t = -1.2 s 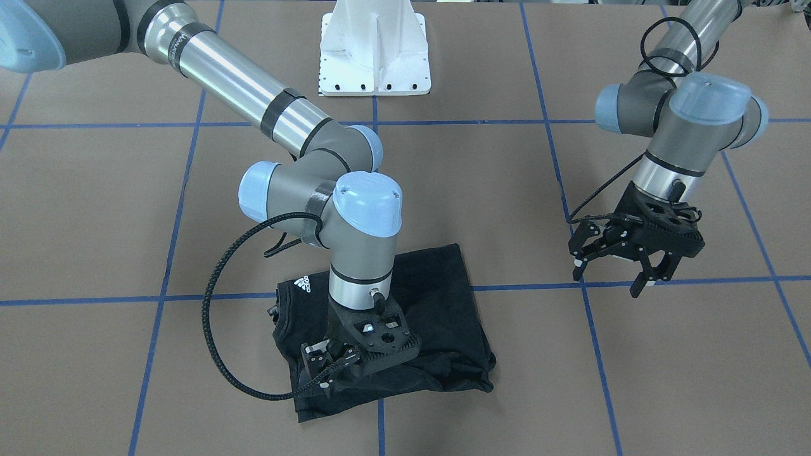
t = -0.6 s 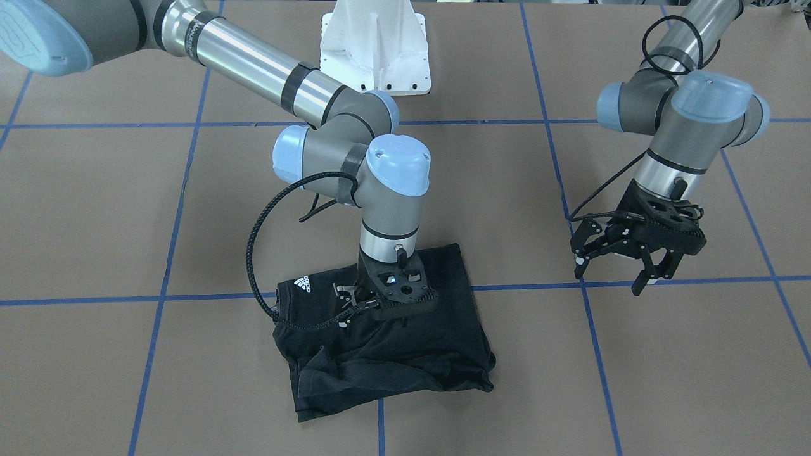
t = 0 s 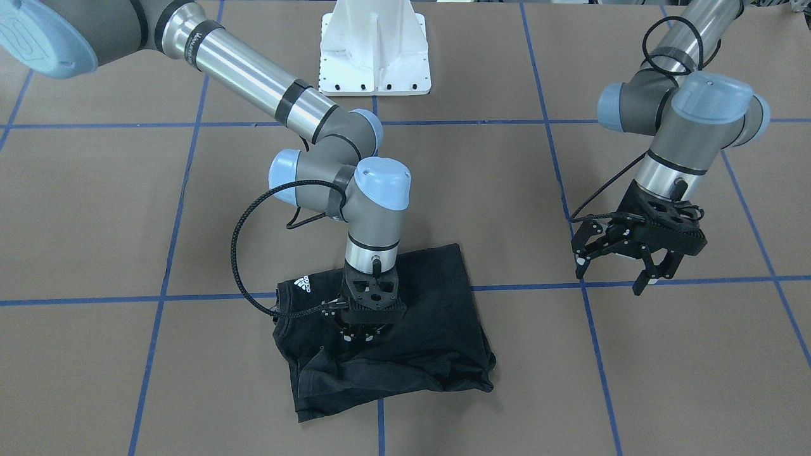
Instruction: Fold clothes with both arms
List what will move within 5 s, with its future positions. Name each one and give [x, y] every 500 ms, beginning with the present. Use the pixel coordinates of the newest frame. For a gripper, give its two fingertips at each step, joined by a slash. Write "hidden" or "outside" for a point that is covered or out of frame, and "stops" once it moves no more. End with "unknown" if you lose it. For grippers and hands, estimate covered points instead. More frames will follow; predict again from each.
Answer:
robot's left gripper: [632, 293]/[579, 277] [633, 292]/[580, 277] [637, 283]/[584, 268] [694, 249]/[637, 234] outside/[748, 200] outside outside outside outside outside outside
robot's right gripper: [360, 350]/[349, 350] [317, 406]/[317, 406] [331, 415]/[330, 415] [307, 347]/[286, 347] [213, 273]/[156, 278] [65, 211]/[4, 221] outside outside outside outside outside

